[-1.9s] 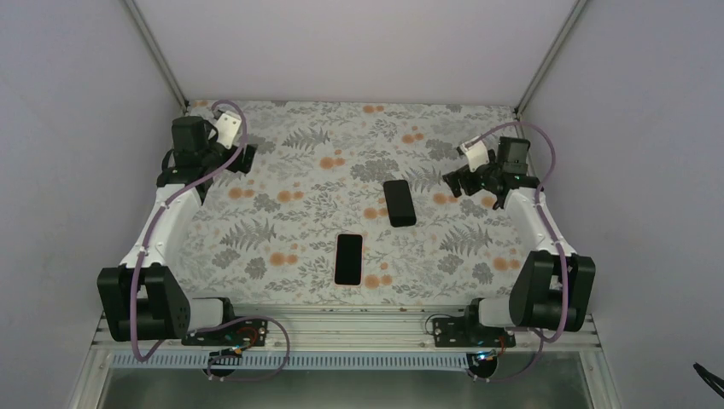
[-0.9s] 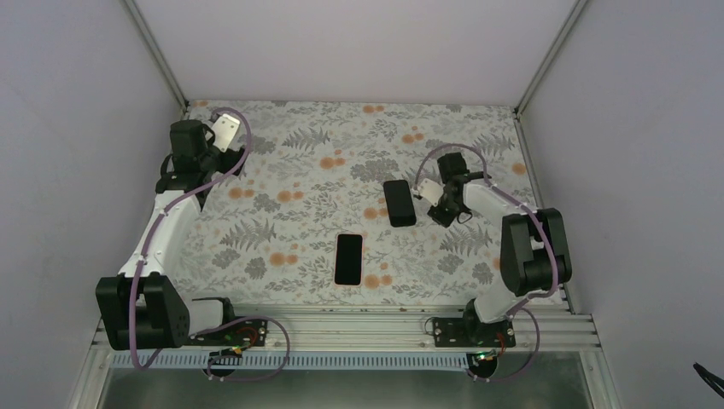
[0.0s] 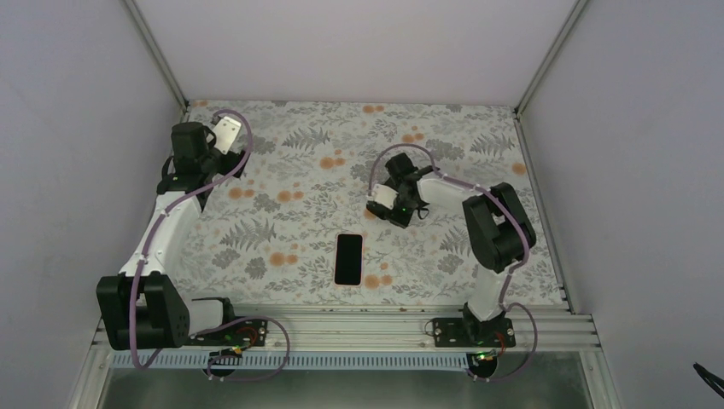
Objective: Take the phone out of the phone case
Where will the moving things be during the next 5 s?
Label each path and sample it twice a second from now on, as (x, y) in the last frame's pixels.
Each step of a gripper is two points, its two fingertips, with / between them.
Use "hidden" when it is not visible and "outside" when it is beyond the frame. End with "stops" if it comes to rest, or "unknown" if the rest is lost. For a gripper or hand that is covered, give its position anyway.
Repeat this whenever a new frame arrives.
black phone with magenta edge: (395, 201) (385, 187) (385, 186) (385, 186) (380, 197) (377, 199) (377, 200) (373, 202) (372, 201) (353, 183) (323, 167)
black phone case: (395, 201) (385, 187) (385, 186) (385, 186) (380, 197) (377, 199) (377, 200) (373, 202) (372, 201) (353, 183) (323, 167)
robot's left gripper: (209, 132)/(244, 150) (205, 139)/(241, 156) (206, 139)/(241, 156) (208, 140)/(243, 157) (211, 141)/(245, 159) (211, 142)/(245, 160) (211, 143)/(246, 160) (211, 144)/(245, 162) (226, 134)/(257, 155) (282, 135)/(298, 149) (298, 146)/(307, 147)
robot's right gripper: (391, 219)/(392, 219) (366, 188)/(367, 187) (383, 150)/(383, 149) (391, 171)/(392, 170) (392, 196)/(411, 179) (377, 205)/(401, 188) (372, 215)/(395, 197) (370, 217)/(390, 199) (372, 213)/(387, 197) (360, 194)/(375, 174) (330, 181)/(345, 158)

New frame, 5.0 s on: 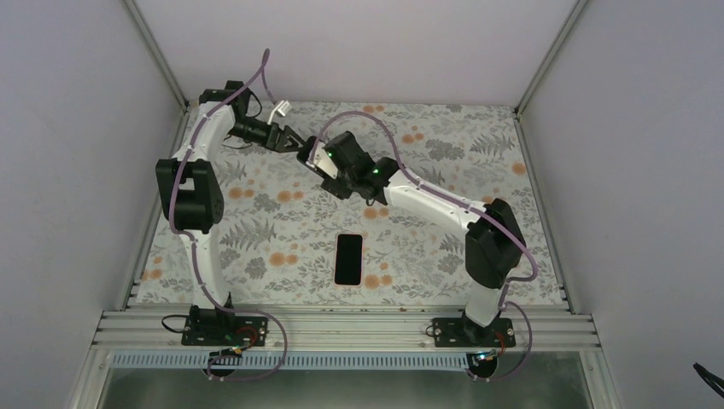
black phone with magenta edge: (322, 167) (313, 164) (312, 165) (320, 178) (323, 188) (324, 193) (326, 194) (328, 194) (330, 205) stops
black phone case: (322, 167) (313, 164) (312, 165) (320, 178) (323, 188) (324, 193) (326, 194) (328, 194) (330, 205) stops
robot's left gripper: (298, 146)/(307, 148) (304, 152)/(308, 151) (305, 155)/(305, 155) (309, 170)/(309, 172) (311, 180)/(312, 183) (315, 187)/(315, 189) (319, 188)/(319, 190) (320, 191)/(320, 194) (321, 201)/(321, 203) stops
robot's right gripper: (330, 180)/(344, 157) (319, 176)/(333, 154) (316, 180)/(331, 155) (350, 193)/(364, 161) (357, 214)/(365, 184) (352, 217)/(358, 191) (353, 217)/(359, 192) (358, 206)/(364, 184) (366, 202)/(372, 181) (371, 220)/(374, 197) (367, 218)/(370, 199)

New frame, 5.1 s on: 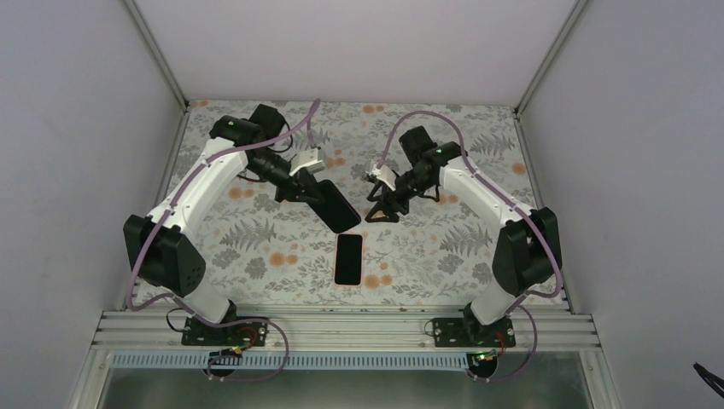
black phone with magenta edge: (334, 206) (334, 206) (332, 203) (330, 197) (330, 188) (333, 176) (336, 164) (337, 158) (328, 157) (326, 156) (342, 130)
black phone case: (334, 206) (334, 206) (332, 203) (330, 197) (330, 188) (333, 176) (336, 164) (337, 158) (328, 157) (326, 156) (342, 130)
robot's left gripper: (323, 198)/(323, 200) (323, 198)/(323, 200) (323, 196)/(323, 199) (321, 189)/(321, 191) (322, 183)/(322, 185) (324, 163)/(324, 166) (324, 154)/(324, 156) (324, 149)/(324, 151) (325, 140)/(325, 147) (325, 129)/(322, 160) (298, 104)/(316, 141)
robot's right gripper: (367, 220)/(369, 200) (362, 225)/(364, 206) (362, 219)/(365, 199) (357, 205)/(362, 185) (352, 200)/(359, 175) (349, 187)/(347, 165) (345, 177)/(340, 157) (336, 168)/(330, 149) (329, 166)/(328, 164) (328, 164)/(328, 164) (344, 127)/(344, 126)

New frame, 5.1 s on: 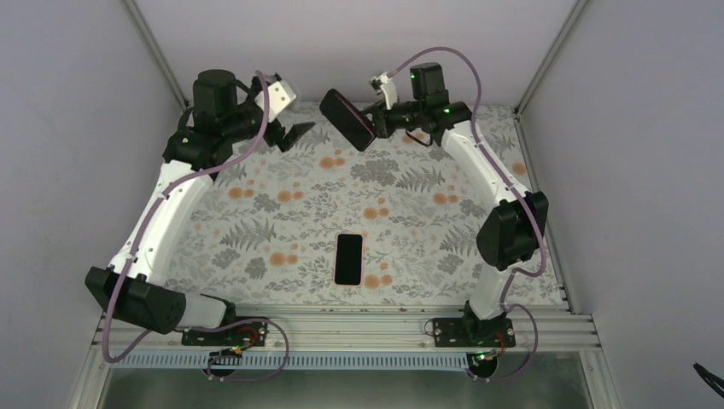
black phone with magenta edge: (348, 120) (359, 97) (364, 90) (363, 90) (363, 90) (362, 90) (361, 88) (357, 86) (355, 79) (358, 76) (358, 82)
black phone case: (348, 120) (359, 97) (364, 90) (363, 90) (363, 90) (362, 90) (361, 88) (357, 86) (356, 80) (359, 76) (360, 82)
robot's left gripper: (289, 88)/(314, 124) (316, 79)/(344, 114) (341, 87)/(367, 117) (354, 84)/(378, 115) (361, 89)/(384, 118) (361, 89)/(384, 116) (358, 87)/(381, 111) (355, 86)/(375, 106) (359, 90)/(372, 103) (365, 95)/(369, 99) (368, 102)/(370, 105)
robot's right gripper: (353, 120)/(354, 119) (366, 98)/(367, 97) (371, 90)/(372, 90) (370, 90)/(371, 89) (368, 90)/(370, 90) (367, 93)/(368, 93) (367, 93)/(368, 93) (364, 88)/(366, 88) (364, 85)/(365, 85) (363, 85)/(363, 85) (363, 92)/(363, 92)

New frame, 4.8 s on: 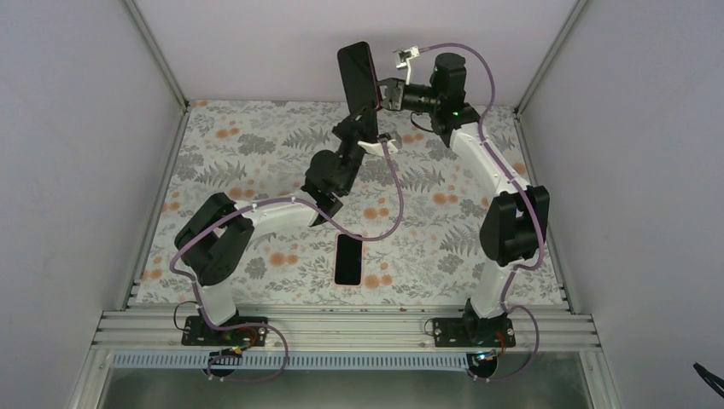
black phone with magenta edge: (360, 79) (356, 87) (332, 121) (307, 156) (297, 188) (300, 202) stops
black phone case: (361, 79) (358, 87) (380, 106) (402, 124) (410, 157) (417, 175) stops
phone in pale pink case: (348, 259) (348, 259) (348, 259) (348, 259) (348, 259) (348, 259) (348, 259) (348, 259) (348, 259) (348, 259) (368, 254)
robot's left gripper: (367, 99)/(370, 102) (368, 107)/(370, 110) (329, 94)/(331, 96) (323, 141)/(325, 143) (318, 185)/(319, 187) (323, 198)/(325, 206) (326, 195)/(330, 229) (275, 115)/(297, 149) (229, 126)/(259, 150) (228, 136)/(257, 157) (225, 133)/(255, 155)
robot's right gripper: (363, 89)/(364, 89) (363, 97)/(364, 97) (415, 100)/(417, 100) (411, 123)/(413, 123) (411, 169)/(412, 170) (425, 180)/(435, 179) (443, 171)/(465, 157) (378, 245)/(382, 217) (339, 292)/(333, 265) (338, 304)/(332, 279) (366, 290)/(364, 264)

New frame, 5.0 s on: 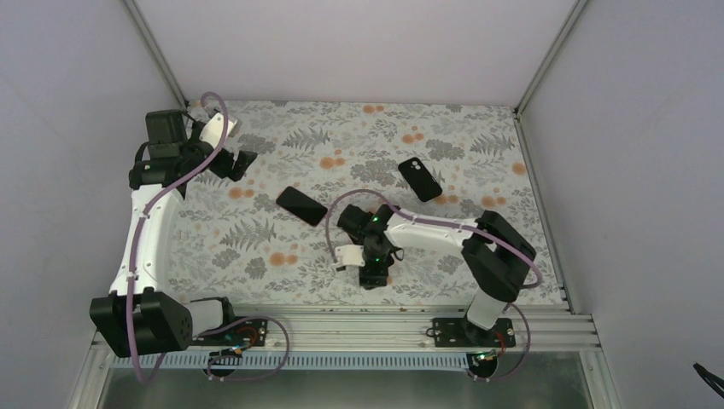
phone in pale pink case: (370, 253) (372, 250) (372, 250) (372, 250) (372, 251) (373, 248) (374, 244) (378, 232) (349, 196) (325, 185) (318, 180)
robot's left gripper: (225, 133)/(255, 155) (225, 131)/(255, 152) (226, 135)/(256, 155) (226, 136)/(256, 156) (226, 137)/(256, 157) (227, 142)/(257, 161) (234, 143)/(261, 160) (277, 162)/(291, 173) (302, 169)/(313, 172) (310, 171)/(315, 171) (311, 173)/(314, 172)
robot's right gripper: (367, 288)/(366, 262) (370, 268)/(378, 238) (368, 261)/(382, 234) (365, 265)/(381, 240) (365, 265)/(380, 237) (375, 264)/(390, 237) (376, 259)/(387, 237) (381, 242)/(392, 218) (353, 207)/(365, 181) (327, 196)/(337, 170) (322, 190)/(333, 163)

